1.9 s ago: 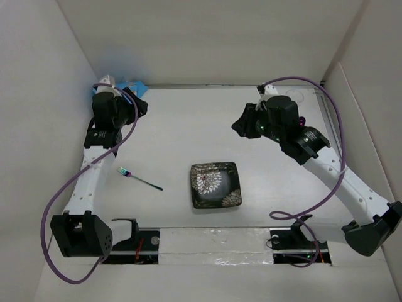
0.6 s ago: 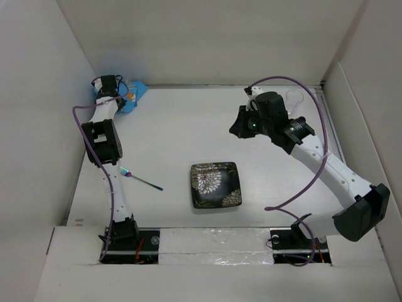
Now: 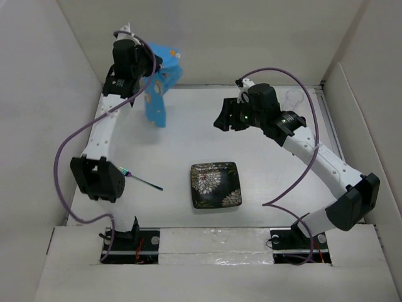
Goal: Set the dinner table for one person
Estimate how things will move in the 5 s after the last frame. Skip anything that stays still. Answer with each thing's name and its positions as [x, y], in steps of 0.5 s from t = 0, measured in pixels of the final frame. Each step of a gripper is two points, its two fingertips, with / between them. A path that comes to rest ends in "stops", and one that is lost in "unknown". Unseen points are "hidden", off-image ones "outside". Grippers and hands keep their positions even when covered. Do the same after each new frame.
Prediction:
blue patterned placemat: [160, 82] [179, 106] [172, 123] [172, 123] [172, 123] [172, 123] [174, 120] [181, 124] [205, 136] [213, 138] [209, 139]
robot's left gripper: [158, 60]/[159, 59] [161, 73]/[162, 72] [157, 105]/[168, 97] [133, 132]/[142, 126] [126, 153]/[136, 147] [137, 148]/[139, 147] [134, 111]/[136, 110] [187, 91]/[188, 90] [227, 101]/[232, 99] [230, 124]/[245, 125] [176, 141]/[185, 137]
robot's right gripper: [214, 124]/[225, 122] [209, 123]/[225, 122] [210, 146]/[224, 146] [209, 144]/[218, 144] [208, 144]/[213, 144] [209, 144]/[209, 144] [205, 115]/[205, 115] [207, 129]/[222, 129] [237, 115]/[240, 115] [253, 129]/[256, 131] [225, 129]/[236, 130]

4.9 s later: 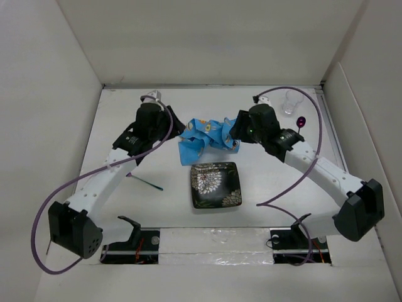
blue patterned placemat: [209, 139] [209, 139] [210, 139] [210, 139] [213, 138] [215, 134] [223, 135] [226, 136] [230, 137] [220, 132] [210, 106]
robot's left gripper: [176, 130]/[185, 127] [174, 168]/[184, 164] [175, 166]/[186, 162] [177, 158]/[185, 156] [183, 158]/[184, 158] [175, 127]/[177, 127] [179, 155]/[189, 154] [190, 155]/[203, 155] [201, 154]/[204, 155] [179, 142]/[181, 142] [148, 70]/[149, 69]
robot's right gripper: [230, 130]/[241, 132] [222, 134]/[229, 134] [231, 134]/[231, 134] [236, 135]/[236, 135] [240, 127]/[240, 127] [250, 114]/[250, 114] [257, 119]/[257, 119] [255, 122]/[255, 122] [251, 119]/[251, 119] [258, 111]/[258, 111] [279, 77]/[279, 77]

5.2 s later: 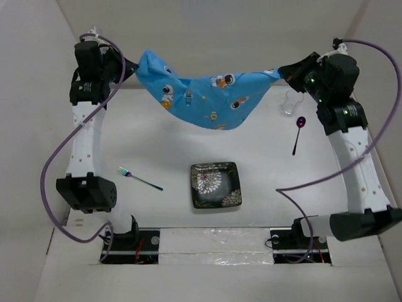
blue patterned placemat: [206, 94] [204, 82] [221, 120] [226, 135] [226, 134] [226, 134] [225, 134] [224, 134] [216, 134] [215, 134] [211, 129]
robot's left gripper: [137, 66]/[138, 65] [150, 72]/[151, 71] [154, 123]/[158, 118] [160, 125]/[170, 121] [173, 126]/[183, 127] [181, 126]/[185, 126] [177, 128]/[179, 128] [174, 128]/[176, 127] [169, 122]/[171, 121] [170, 127]/[171, 126] [169, 122]/[170, 122]
robot's right gripper: [280, 67]/[280, 67] [264, 63]/[264, 63] [259, 65]/[259, 65] [256, 94]/[265, 100] [264, 125]/[270, 129] [263, 150]/[272, 156] [260, 154]/[269, 160] [260, 153]/[261, 154] [256, 146]/[260, 150] [249, 151]/[254, 153] [251, 151]/[251, 151]

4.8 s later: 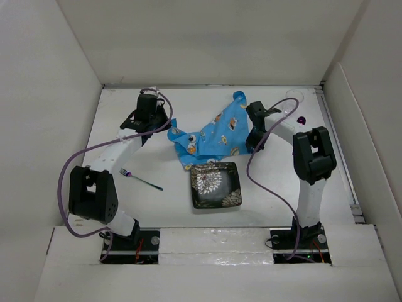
blue patterned placemat: [215, 134] [203, 120] [205, 105] [212, 91] [206, 84] [206, 121] [207, 134] [208, 138] stops
robot's left gripper: [169, 123]/[171, 123] [167, 117]/[169, 116] [130, 48]/[132, 47] [137, 47]/[139, 46] [135, 88]/[137, 87] [155, 158]/[156, 157] [156, 166]/[157, 165] [154, 170]/[156, 169] [152, 150]/[153, 149] [153, 100]/[155, 99] [171, 100]/[175, 99]
robot's right gripper: [251, 151]/[253, 152] [250, 144]/[250, 144] [300, 64]/[300, 64] [279, 56]/[279, 56] [277, 81]/[277, 81] [267, 146]/[267, 146] [269, 158]/[269, 158] [272, 165]/[273, 166] [260, 160]/[260, 160] [234, 183]/[241, 185] [230, 186]/[230, 186]

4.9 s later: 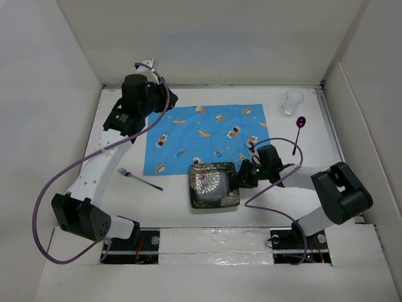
black floral square plate: [214, 185] [212, 155] [207, 136] [205, 137] [205, 140] stops
clear drinking glass: [292, 102] [292, 102] [292, 102] [292, 102] [292, 102] [292, 102] [291, 103] [290, 101] [253, 95] [255, 99] [255, 106]
robot's left gripper: [172, 97]/[177, 97] [165, 106]/[173, 105] [162, 101]/[172, 100] [163, 105]/[172, 104] [164, 108]/[173, 107] [170, 112]/[172, 111] [190, 109]/[198, 111] [187, 112]/[196, 114] [184, 114]/[194, 116] stops
robot's right gripper: [230, 185]/[232, 185] [235, 170]/[235, 170] [223, 132]/[223, 132] [220, 134]/[220, 134] [220, 138]/[226, 142] [279, 104]/[279, 104] [300, 100]/[307, 106] [301, 104]/[301, 104] [263, 94]/[263, 94] [267, 100]/[267, 100] [263, 107]/[267, 109]

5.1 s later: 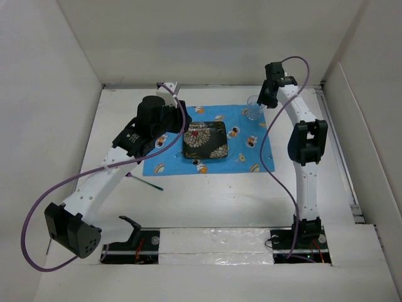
purple metal spoon: hidden [299, 135] [299, 135] [299, 135] [296, 137] [264, 127] [245, 138] [238, 143] stops
robot's left gripper: [182, 117]/[191, 118] [181, 112]/[183, 112] [181, 113]/[183, 114] [180, 114]/[182, 114] [180, 115]/[182, 115] [180, 116]/[186, 116] [162, 121]/[168, 118] [159, 134]/[166, 131] [135, 172]/[142, 166] [136, 185]/[142, 178] [137, 179]/[138, 177]
robot's right gripper: [262, 105]/[268, 107] [301, 96]/[301, 96] [296, 137]/[300, 140] [299, 134]/[303, 137] [300, 138]/[300, 138] [276, 119]/[276, 119] [241, 140]/[241, 140] [239, 140]/[240, 140] [239, 130]/[247, 131] [229, 139]/[237, 139] [233, 136]/[241, 137]

